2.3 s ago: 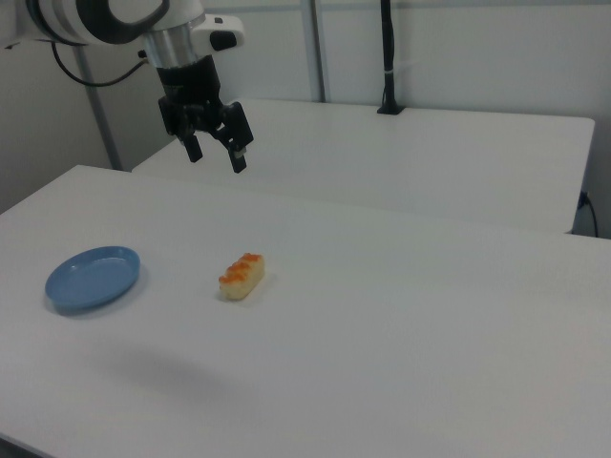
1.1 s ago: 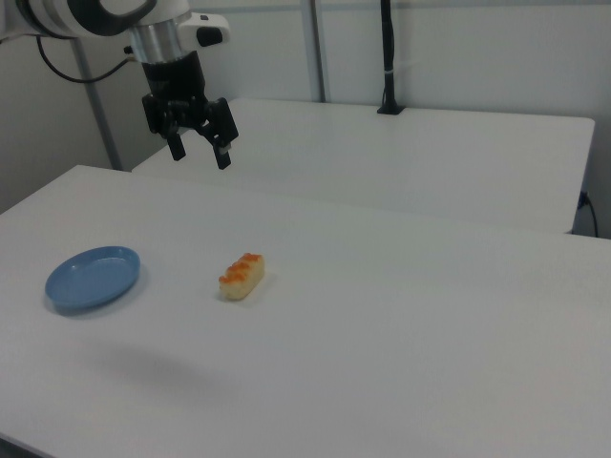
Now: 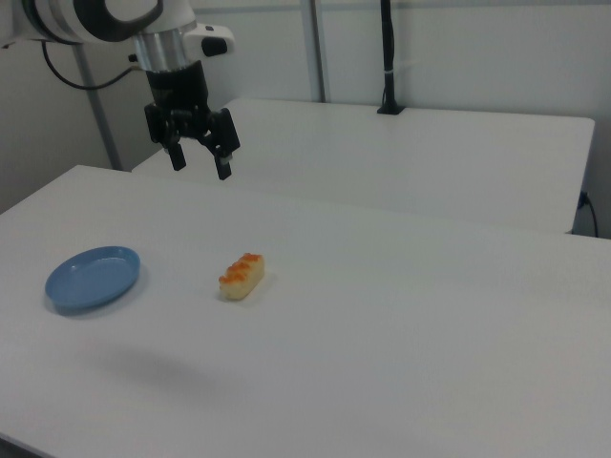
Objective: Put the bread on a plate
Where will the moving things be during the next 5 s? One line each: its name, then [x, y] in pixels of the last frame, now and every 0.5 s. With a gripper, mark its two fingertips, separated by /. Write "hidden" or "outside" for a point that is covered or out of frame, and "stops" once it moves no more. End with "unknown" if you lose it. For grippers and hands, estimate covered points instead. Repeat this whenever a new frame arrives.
bread roll with orange top: [243, 276] [243, 276] [243, 276] [243, 276] [243, 276] [243, 276] [242, 273] [238, 254] [180, 233] [126, 218] [110, 232]
gripper: [223, 176]/[182, 169] [264, 214]/[225, 204] [266, 250]/[227, 242] [255, 257]/[222, 246] [251, 267]/[220, 255] [254, 279]/[223, 269] [250, 276]/[230, 270] [244, 257]/[227, 253] [194, 229]/[177, 227] [127, 217]/[110, 216] [75, 231]/[60, 227]

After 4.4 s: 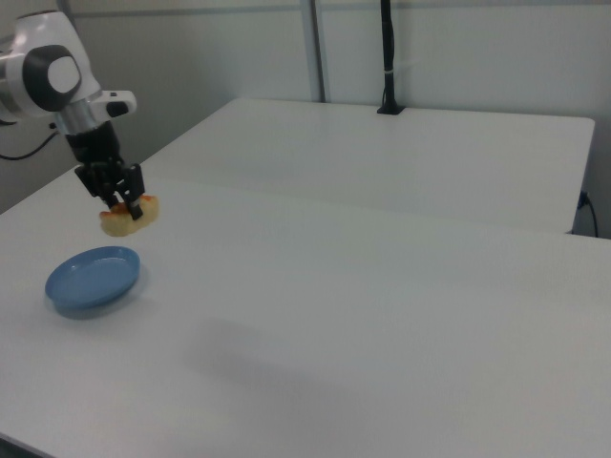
bread roll with orange top: [129, 216] [113, 230] [97, 244] [84, 257] [84, 267] [84, 277] stops
gripper: [138, 217]/[121, 216] [81, 227]/[66, 224] [71, 247]/[58, 243] [87, 261]/[76, 257] [89, 271]/[78, 267] [90, 269]/[72, 263] [122, 231]/[100, 227] [167, 179]/[131, 176] [229, 164]/[188, 159] [248, 154]/[207, 150] [254, 154]/[212, 150]

